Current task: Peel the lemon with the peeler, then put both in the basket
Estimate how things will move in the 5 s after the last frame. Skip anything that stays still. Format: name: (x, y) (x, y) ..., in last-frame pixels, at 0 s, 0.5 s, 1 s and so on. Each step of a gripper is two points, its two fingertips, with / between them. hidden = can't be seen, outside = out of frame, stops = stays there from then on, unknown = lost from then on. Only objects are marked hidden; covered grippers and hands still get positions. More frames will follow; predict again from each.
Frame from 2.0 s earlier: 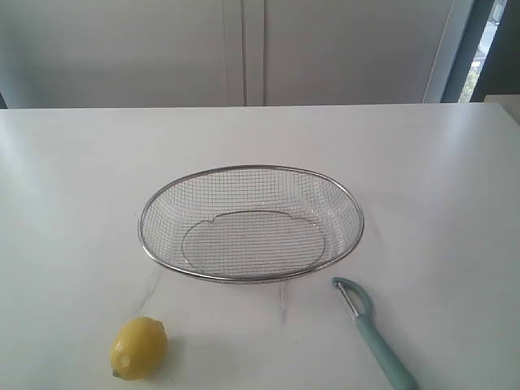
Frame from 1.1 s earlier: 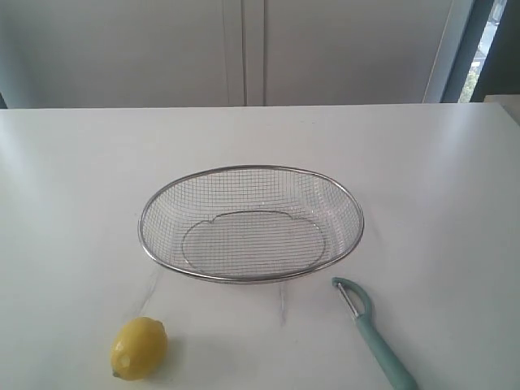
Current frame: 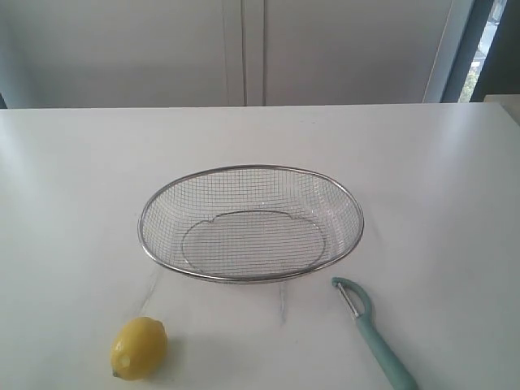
robot's right gripper: outside outside outside outside outside outside outside outside (447, 241)/(447, 241) (395, 300)/(395, 300) (384, 318)/(384, 318)

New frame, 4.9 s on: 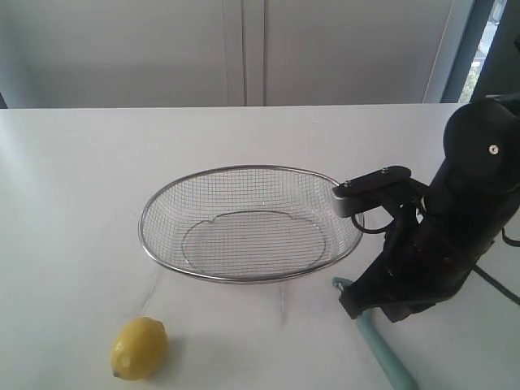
robot's right gripper: (388, 316)/(389, 316) (375, 314)/(375, 314) (360, 313)/(384, 304) (358, 314)/(385, 302) (355, 325)/(381, 313) (359, 347)/(385, 334) (373, 373)/(399, 359) (367, 365)/(392, 352) (366, 364)/(392, 352) (369, 370)/(395, 357) (369, 371)/(395, 358)

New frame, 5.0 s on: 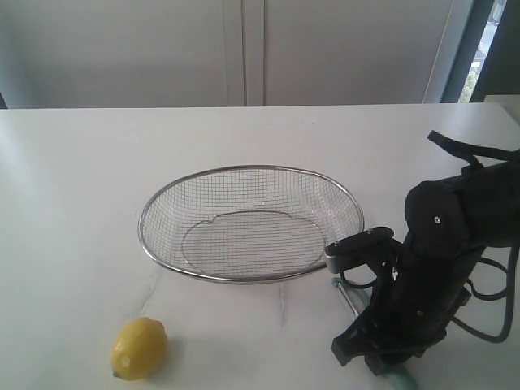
teal peeler: (374, 333) (375, 332) (386, 341) (405, 340) (418, 325) (404, 288) (391, 254) (388, 246) stops
robot's right gripper: (369, 371)/(395, 358) (376, 376)/(395, 367) (388, 382)/(409, 372) (411, 381)/(432, 369) (419, 365)/(441, 353) (420, 344)/(442, 332) (385, 286)/(406, 277) (382, 282)/(404, 273) stops

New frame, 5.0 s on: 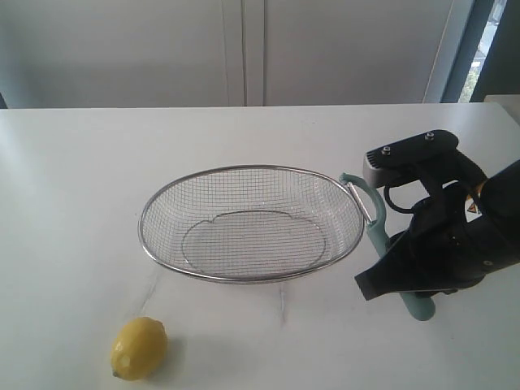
robot's left gripper: outside outside outside outside (44, 294)/(46, 295) (133, 326)/(134, 328) (134, 342)/(137, 345) (134, 340)/(136, 343) (131, 338)/(134, 341) (119, 324)/(140, 349) (86, 291)/(139, 335)

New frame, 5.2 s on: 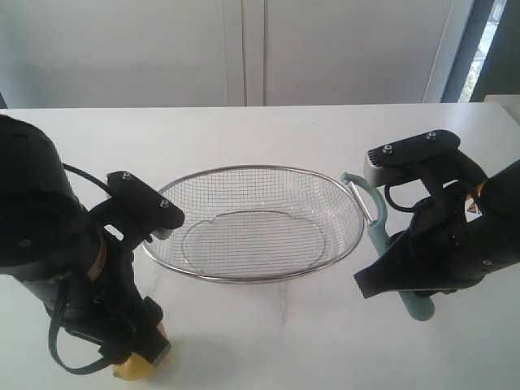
yellow lemon: (139, 349) (139, 349) (139, 349) (139, 349) (139, 349) (139, 351) (108, 328) (61, 297) hidden hidden hidden
robot's left gripper: (84, 295)/(143, 336) (105, 304)/(160, 346) (111, 322)/(162, 367) (122, 328)/(170, 373) (121, 336)/(167, 381) (123, 339)/(163, 378) (97, 315)/(142, 355) (44, 282)/(80, 338) outside outside (25, 194)/(60, 237)

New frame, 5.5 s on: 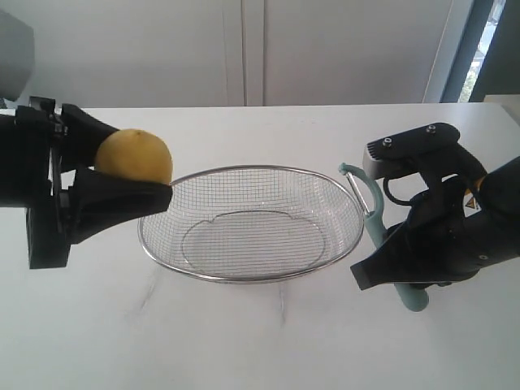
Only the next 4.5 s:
yellow lemon: (134, 161) (139, 145) (133, 103) (146, 93) (169, 120) (170, 133) (169, 138) (167, 142) (165, 146) (164, 148)
teal peeler: (384, 236) (382, 231) (361, 167) (341, 141) (322, 168) (274, 193) (255, 203) (241, 209) (227, 214) (219, 216)
robot's left gripper: (152, 152)/(171, 197) (158, 139)/(178, 182) (147, 72)/(176, 114) (142, 92)/(176, 121) (190, 118)/(208, 156) (191, 126)/(207, 167) (189, 131)/(206, 173) (181, 135)/(201, 176) (181, 139)/(200, 181) (178, 139)/(198, 180)
robot's right gripper: (377, 272)/(399, 263) (375, 267)/(396, 258) (351, 204)/(372, 196) (322, 164)/(342, 157) (307, 205)/(327, 198) (270, 235)/(291, 227) (241, 242)/(262, 234) (217, 256)/(238, 250) (209, 255)/(231, 249) (209, 251)/(230, 244)

